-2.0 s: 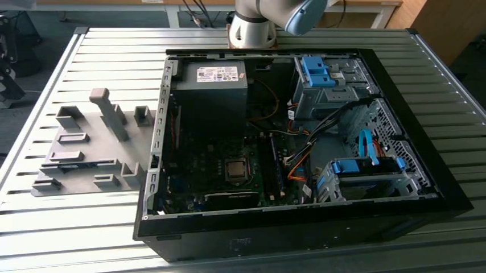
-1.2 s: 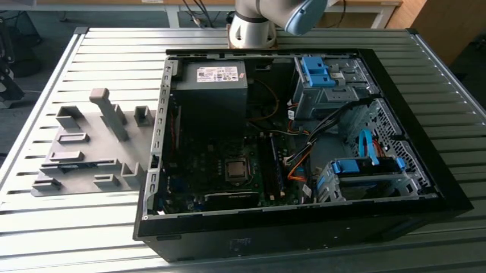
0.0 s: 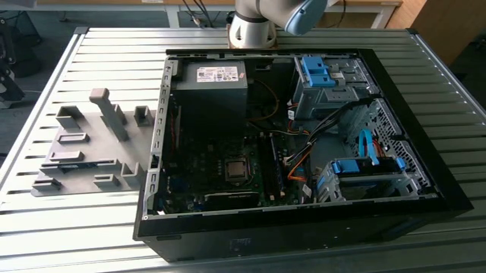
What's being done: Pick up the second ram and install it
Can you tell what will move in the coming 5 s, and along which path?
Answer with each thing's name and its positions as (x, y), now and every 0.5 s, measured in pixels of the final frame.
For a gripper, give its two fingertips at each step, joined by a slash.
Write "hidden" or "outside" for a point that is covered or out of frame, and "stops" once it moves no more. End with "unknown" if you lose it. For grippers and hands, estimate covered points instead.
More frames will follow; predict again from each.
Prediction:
gripper: (16, 109)/(16, 109) (17, 107)/(15, 111) (17, 107)/(15, 111) (19, 103)/(13, 115) (20, 104)/(13, 115) (22, 104)/(13, 119) (25, 107)/(16, 122) (29, 111)/(20, 126) (32, 114)/(24, 128) stops

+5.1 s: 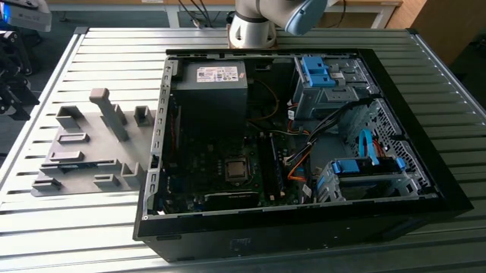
gripper: (32, 114)/(24, 129) (32, 114)/(24, 129) (32, 114)/(24, 129) (36, 116)/(27, 134) (39, 120)/(30, 138) (41, 125)/(34, 141) (43, 130)/(37, 144) (45, 131)/(39, 145) stops

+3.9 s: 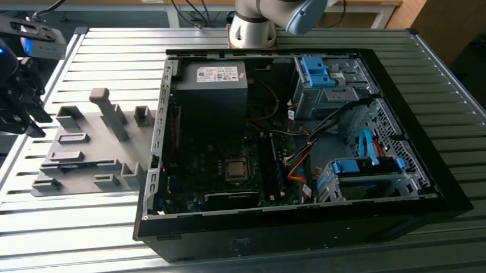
gripper: (45, 131)/(39, 145) (46, 130)/(40, 144) (48, 130)/(42, 144) (48, 130)/(43, 144) (48, 130)/(43, 144) (49, 130)/(43, 144) (51, 133)/(46, 146) (54, 136)/(49, 149) (56, 140)/(51, 154) (57, 142)/(53, 156) (59, 148)/(54, 161)

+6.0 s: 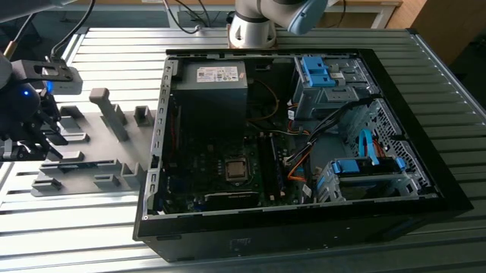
gripper: (61, 152)/(57, 166) (62, 153)/(57, 166) (62, 154)/(58, 167) (63, 155)/(58, 168) (63, 155)/(59, 168) (63, 155)/(59, 168) (64, 155)/(59, 169) (66, 158)/(62, 171) (68, 159)/(64, 173) (69, 160)/(65, 173) (71, 162)/(67, 175)

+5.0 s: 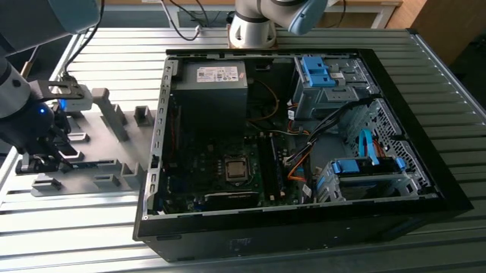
gripper: (71, 162)/(67, 175) (71, 162)/(67, 176) (72, 163)/(69, 176) (74, 165)/(71, 178) (75, 166)/(72, 179) (76, 167)/(73, 176) (77, 167)/(74, 176) (77, 167)/(74, 176) stops

